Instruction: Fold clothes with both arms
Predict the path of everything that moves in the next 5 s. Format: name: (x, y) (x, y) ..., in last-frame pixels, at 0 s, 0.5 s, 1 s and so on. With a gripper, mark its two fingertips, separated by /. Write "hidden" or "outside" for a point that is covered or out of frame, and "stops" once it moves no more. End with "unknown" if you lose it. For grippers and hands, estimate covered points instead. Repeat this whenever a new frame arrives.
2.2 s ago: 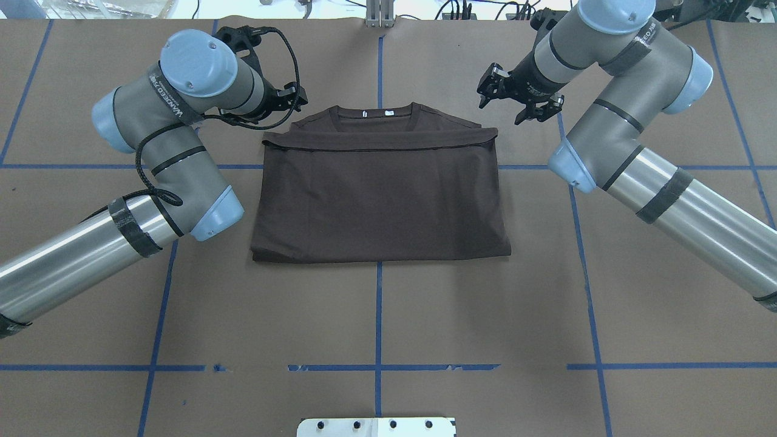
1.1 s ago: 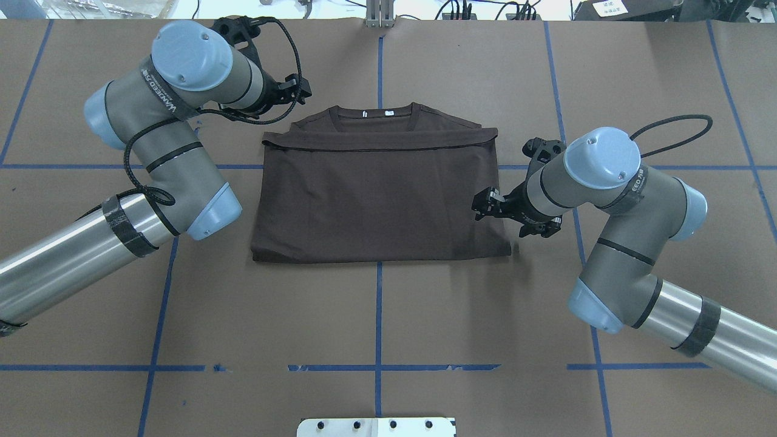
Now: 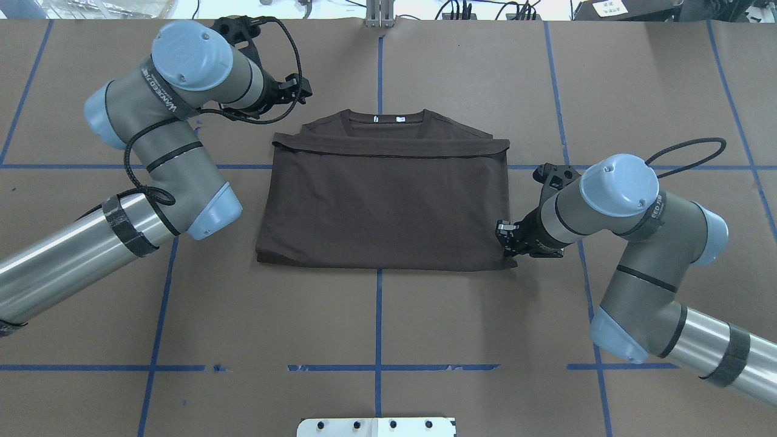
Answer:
dark brown T-shirt: (387, 194) (419, 235) (454, 286) (463, 299) (463, 299) (463, 299) (463, 299) (463, 298) (435, 278) (403, 248) (390, 218)
robot's left gripper: (260, 113)/(302, 100) (263, 110)/(305, 97) (268, 116)/(310, 101) (283, 192)/(324, 172) (298, 287)/(337, 259) (303, 317)/(340, 290) (309, 309)/(338, 287) (321, 286)/(323, 285) (299, 224)/(300, 224) (299, 151)/(300, 150) (331, 98)/(331, 98)
robot's right gripper: (507, 253)/(508, 253) (538, 331)/(538, 331) (550, 431)/(563, 433) (516, 355)/(563, 367) (501, 272)/(545, 290) (496, 257)/(539, 276) (496, 255)/(539, 274) (496, 255)/(539, 274) (498, 253)/(541, 273) (503, 252)/(546, 272) (504, 247)/(547, 267)

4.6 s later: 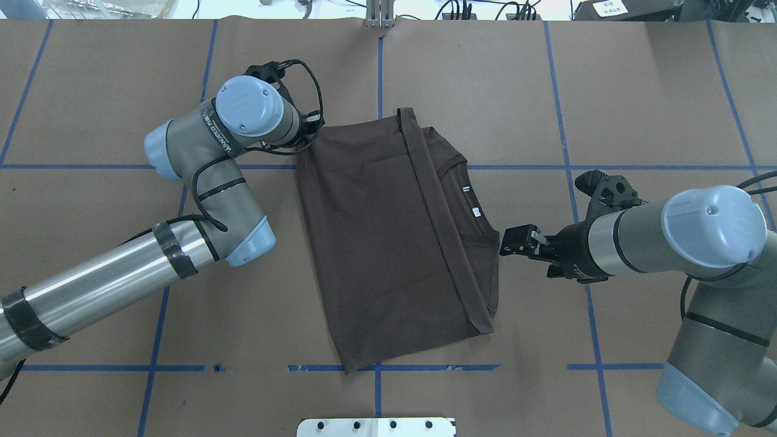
dark brown T-shirt: (396, 240) (388, 211) stops
robot's left gripper: (304, 135)/(305, 135) (334, 91)/(335, 91) (295, 89)/(322, 84) (265, 101)/(307, 96) (246, 114)/(294, 110) (248, 123)/(295, 119) (250, 125)/(297, 121) stops
robot's right gripper: (503, 250)/(546, 270) (504, 246)/(547, 266) (502, 242)/(545, 262) (468, 248)/(515, 262) (429, 271)/(477, 280) (425, 299)/(472, 306) (429, 306)/(475, 313) (436, 309)/(482, 316) (446, 305)/(493, 312) (463, 299)/(511, 308) (447, 295)/(497, 302)

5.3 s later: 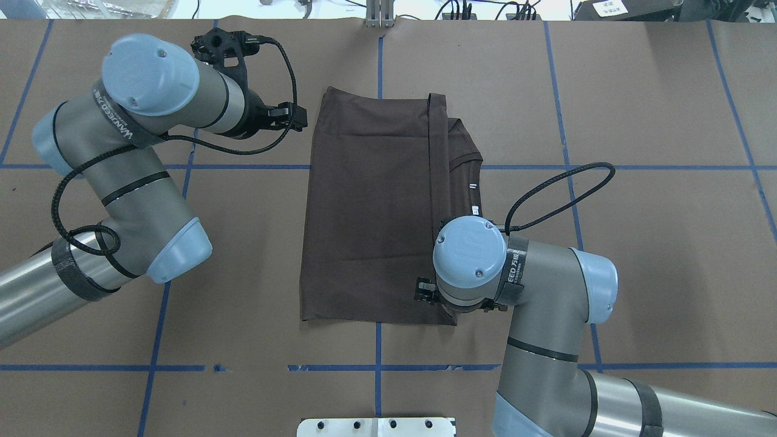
robot's right gripper: (436, 300)/(484, 306) (435, 313)/(482, 317) (438, 318)/(486, 322) (444, 316)/(491, 320) (458, 305)/(505, 311) (481, 304)/(529, 311) (486, 290)/(535, 297) (455, 230)/(502, 235) (436, 192)/(479, 196) (438, 198)/(480, 201) (443, 201)/(486, 204)

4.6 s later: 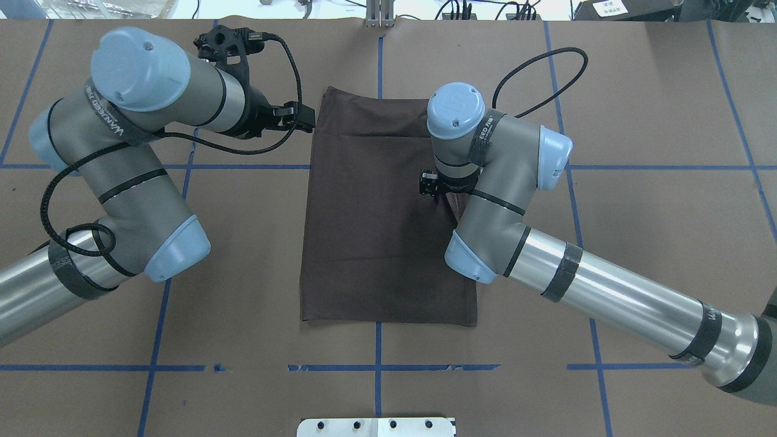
robot's left gripper: (262, 130)/(309, 127) (262, 129)/(308, 125) (262, 129)/(309, 125) (263, 127)/(310, 123) (267, 133)/(314, 127) (287, 205)/(330, 183) (299, 282)/(338, 253) (290, 316)/(328, 287) (293, 329)/(331, 301) (294, 327)/(330, 300) (298, 323)/(327, 301)
robot's right gripper: (439, 200)/(482, 203) (445, 201)/(487, 204) (454, 198)/(496, 202) (480, 193)/(524, 196) (473, 176)/(517, 178) (471, 186)/(519, 190) (459, 206)/(507, 215) (453, 212)/(501, 220) stops

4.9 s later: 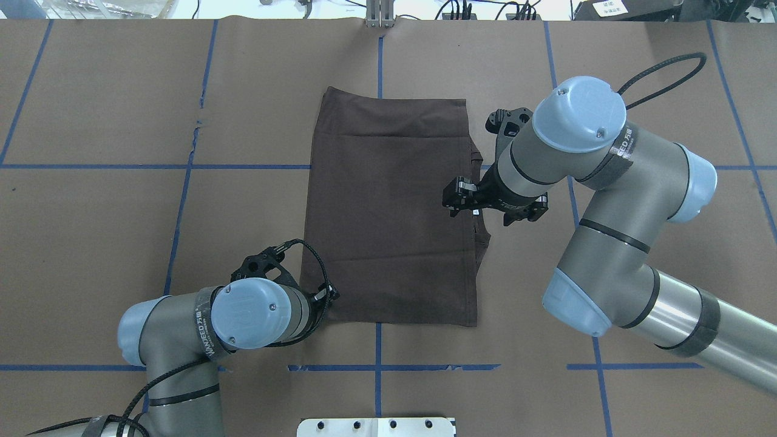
robot's left gripper: (296, 324)/(328, 300) (311, 314)/(318, 308) (316, 312)/(318, 311) (320, 312)/(322, 311) stops
robot's right gripper: (454, 213)/(503, 221) (454, 213)/(502, 221) (452, 214)/(501, 223) (432, 235)/(477, 256) (429, 265)/(471, 289) (446, 276)/(487, 299) (447, 282)/(487, 305) (445, 283)/(485, 305) (455, 290)/(470, 298) (461, 292)/(463, 293) (455, 290)/(458, 291)

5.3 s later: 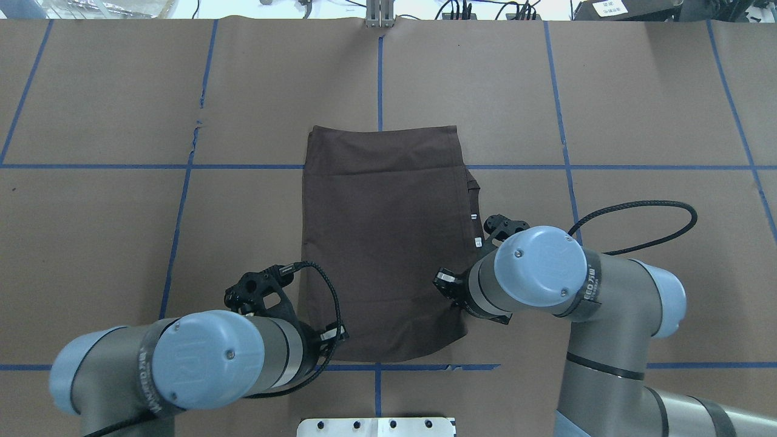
dark brown T-shirt: (386, 244) (380, 269) (381, 237) (381, 220) (380, 204) stops
robot's left gripper: (324, 345)/(326, 344) (310, 384)/(312, 383) (305, 307)/(307, 307) (304, 206)/(306, 205) (276, 116)/(296, 107) (248, 102)/(288, 88) (179, 85)/(222, 77) outside/(36, 71) outside outside outside
robot's right gripper: (457, 301)/(459, 303) (462, 322)/(464, 324) (442, 252)/(445, 253) (429, 193)/(431, 195) (427, 146)/(436, 152) (435, 111)/(468, 131) (521, 83)/(561, 100) (697, 91)/(742, 95) outside outside outside

